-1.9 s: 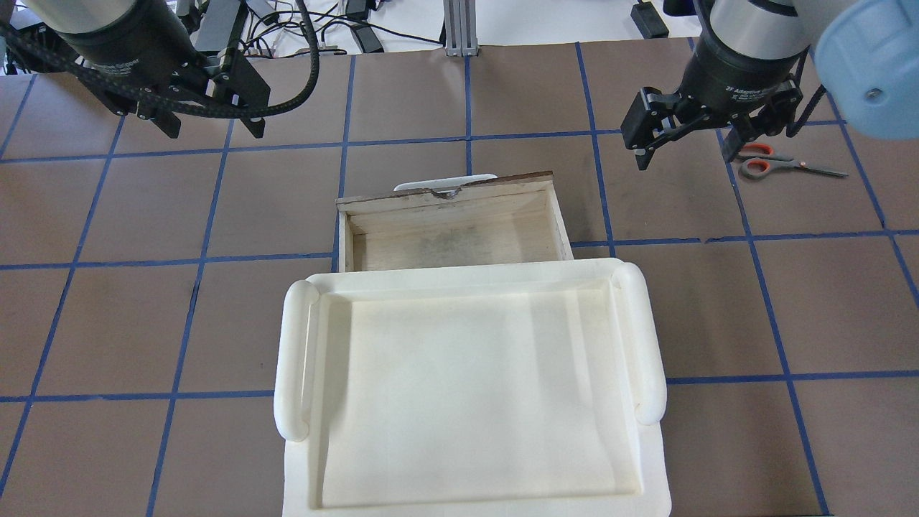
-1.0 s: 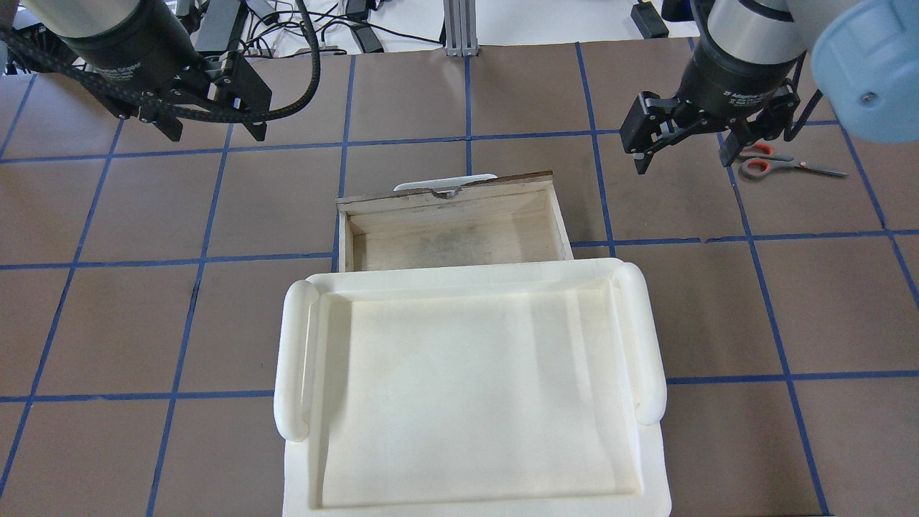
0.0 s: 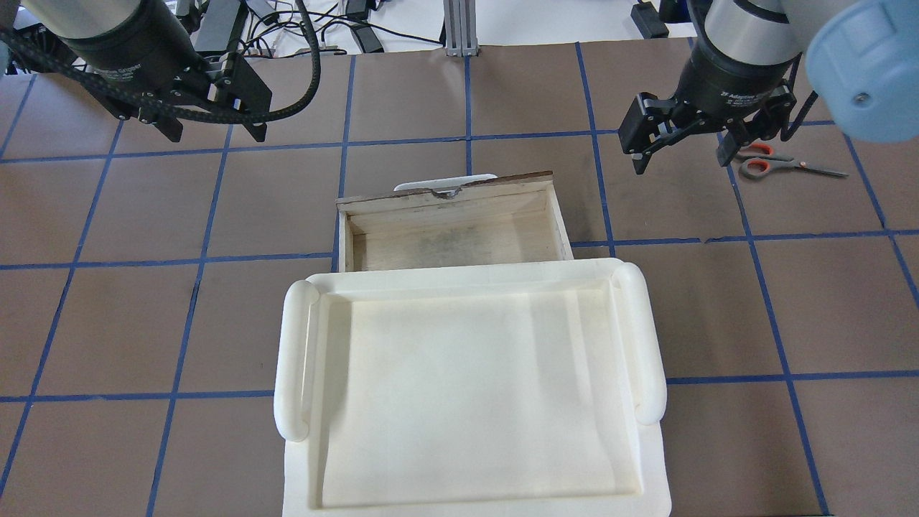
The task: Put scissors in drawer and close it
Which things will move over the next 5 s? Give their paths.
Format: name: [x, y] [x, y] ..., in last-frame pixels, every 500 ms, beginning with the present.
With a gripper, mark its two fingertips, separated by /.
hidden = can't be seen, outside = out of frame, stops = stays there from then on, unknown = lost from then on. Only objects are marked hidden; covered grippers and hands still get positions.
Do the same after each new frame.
robot's right gripper: [641, 167]/[719, 159] [641, 166]/[719, 158] [642, 160]/[715, 146] [702, 149]/[747, 105] [787, 157]/[808, 112] [812, 169]/[817, 127] [802, 177]/[799, 138] [800, 174]/[795, 134] [802, 177]/[795, 137] [799, 179]/[791, 141] [797, 168]/[793, 150]

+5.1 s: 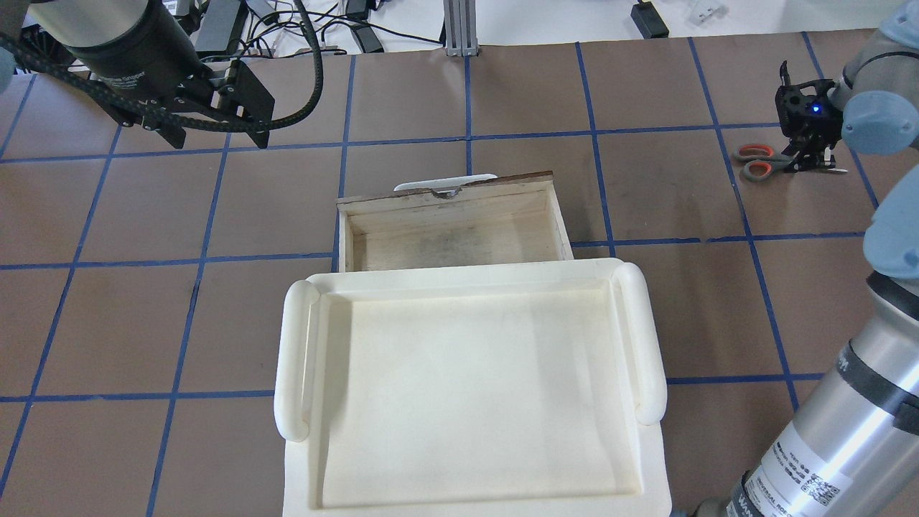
orange and grey scissors: [784, 164] [767, 144] [702, 143] [608, 153] [514, 164] [463, 194] [448, 219] [451, 234] [452, 245] [452, 254] [452, 254]
robot's left gripper: [186, 143]/[263, 142] [186, 144]/[263, 143] [187, 144]/[264, 143] [187, 145]/[264, 143] [186, 145]/[263, 144] [186, 148]/[263, 147] [186, 148]/[263, 147] [186, 148]/[263, 147] [186, 148]/[263, 147] [186, 147]/[263, 145] [215, 135]/[288, 130]
robot's right gripper: [797, 165]/[794, 151] [791, 149]/[787, 134] [734, 131]/[730, 116] [639, 128]/[637, 112] [521, 168]/[522, 150] [465, 205]/[466, 187] [455, 228]/[457, 211] [463, 253]/[464, 236] [460, 263]/[463, 221] [470, 216]/[487, 162] [549, 120]/[604, 81]

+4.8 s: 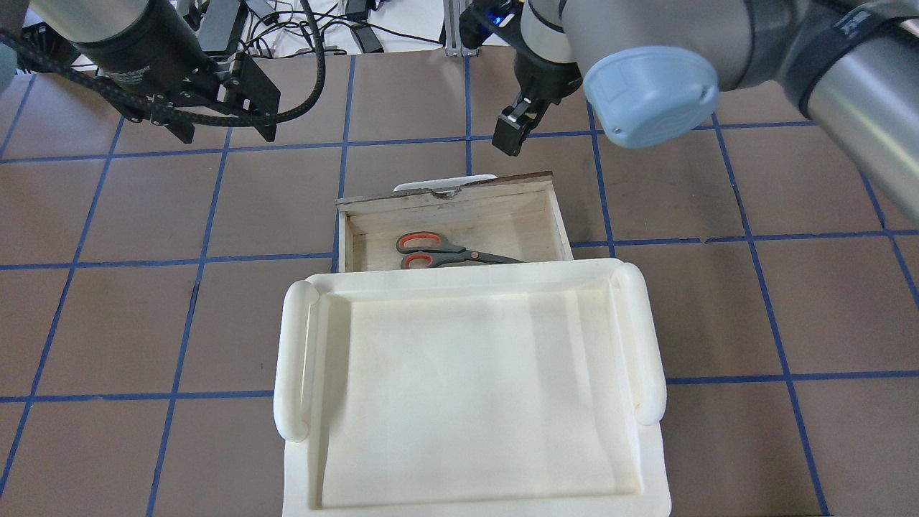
robot's left gripper: [196, 138]/[272, 135] [246, 122]/[314, 111] [326, 124]/[386, 116] [380, 138]/[433, 128] [402, 158]/[452, 148] [412, 175]/[461, 166] [414, 188]/[464, 179] [415, 195]/[466, 185] [417, 196]/[468, 186] stops
robot's right gripper: [513, 150]/[553, 102] [590, 106]/[659, 82] [636, 135]/[710, 123] [650, 131]/[723, 129] [655, 122]/[729, 122] [640, 126]/[715, 123] [635, 149]/[709, 145] [653, 152]/[728, 144] [659, 149]/[736, 138] stops

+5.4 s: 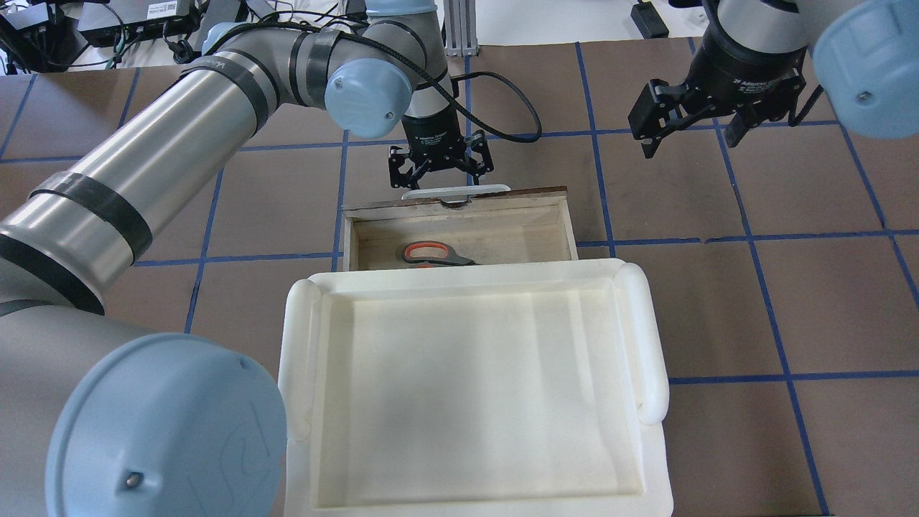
orange and grey scissors: [458, 264] [459, 266] [459, 266] [458, 269] [457, 272] [456, 278] [455, 286] hidden hidden hidden hidden
wooden drawer with white handle: [459, 247] [461, 248] [461, 249] [460, 252] [459, 254] [458, 261] [458, 271] [458, 284] [460, 294] [461, 307] [461, 313]
robot's left gripper: [423, 201]/[476, 191] [421, 194]/[475, 183] [419, 181]/[472, 170] [424, 187]/[476, 179] [425, 200]/[478, 193] [422, 208]/[476, 201] [417, 215]/[473, 210] [413, 225]/[469, 220] [410, 233]/[468, 228] [413, 242]/[471, 239] [408, 257]/[467, 254]

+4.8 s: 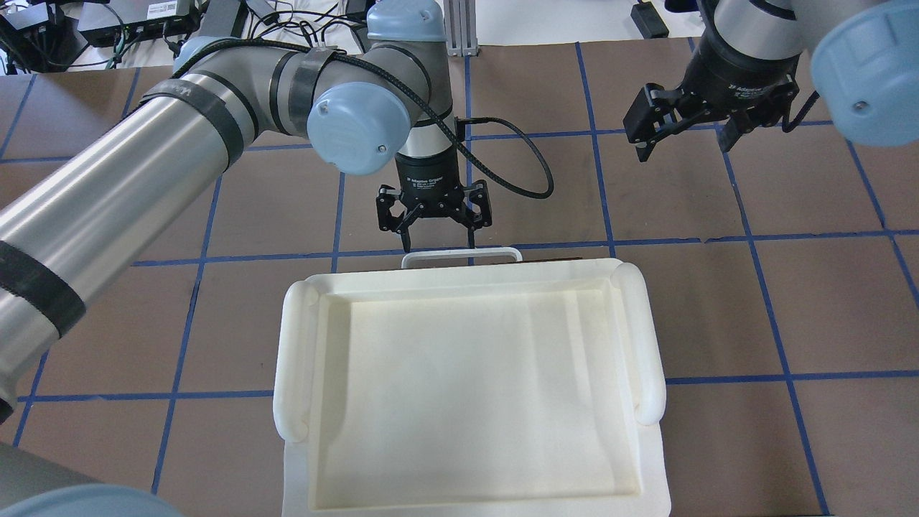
robot's left gripper: [411, 249]/[470, 246] [405, 266]/[465, 264] [404, 271]/[464, 269] [404, 275]/[464, 272] [402, 277]/[463, 274] [387, 242]/[450, 237] [325, 173]/[393, 161] [254, 164]/[334, 153] [200, 185]/[284, 179] [207, 175]/[286, 174] [207, 171]/[285, 172]

